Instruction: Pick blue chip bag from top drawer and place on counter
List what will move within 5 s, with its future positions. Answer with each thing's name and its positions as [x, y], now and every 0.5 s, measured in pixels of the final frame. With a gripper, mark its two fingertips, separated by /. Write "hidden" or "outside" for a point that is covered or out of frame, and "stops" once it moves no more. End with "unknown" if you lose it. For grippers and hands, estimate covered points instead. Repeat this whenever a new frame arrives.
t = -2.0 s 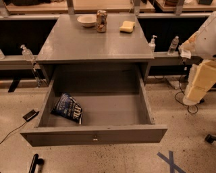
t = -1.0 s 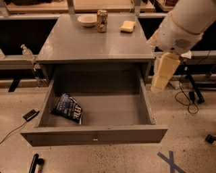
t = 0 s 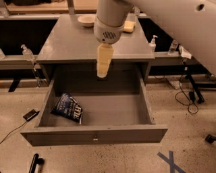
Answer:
blue chip bag: [68, 108] [68, 108] [68, 108] [68, 108] [68, 108] [68, 108] [68, 108] [68, 108] [67, 108] [62, 101] [57, 91]
robot gripper: [102, 76]/[100, 33] [93, 83]/[96, 45] [87, 102]/[96, 73] [80, 104]/[92, 75] [79, 100]/[91, 72] [74, 106]/[85, 79] [69, 115]/[79, 90] [69, 112]/[74, 97] [70, 106]/[72, 101] [66, 98]/[68, 94] [63, 89]/[65, 84]

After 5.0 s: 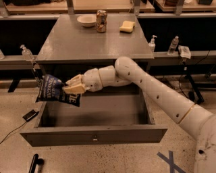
blue chip bag: [57, 91] [53, 73] [49, 52] [52, 38] [56, 36] [62, 36] [70, 32] [75, 33] [77, 36] [78, 40] [78, 44]
robot gripper: [63, 89]/[65, 84] [59, 71]/[61, 66] [55, 49]/[57, 44] [56, 35]/[59, 30] [60, 33]/[62, 29] [65, 33]/[67, 29] [72, 29]/[74, 25] [77, 29]/[79, 26] [78, 31]/[80, 27] [76, 33]/[79, 28] [73, 38]/[83, 27]

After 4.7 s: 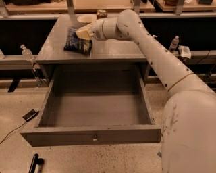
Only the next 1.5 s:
blue chip bag: [78, 42] [78, 45] stops
robot gripper: [76, 33]/[79, 29] [72, 40]/[85, 26] [74, 39]/[92, 18] [77, 35]/[97, 11]

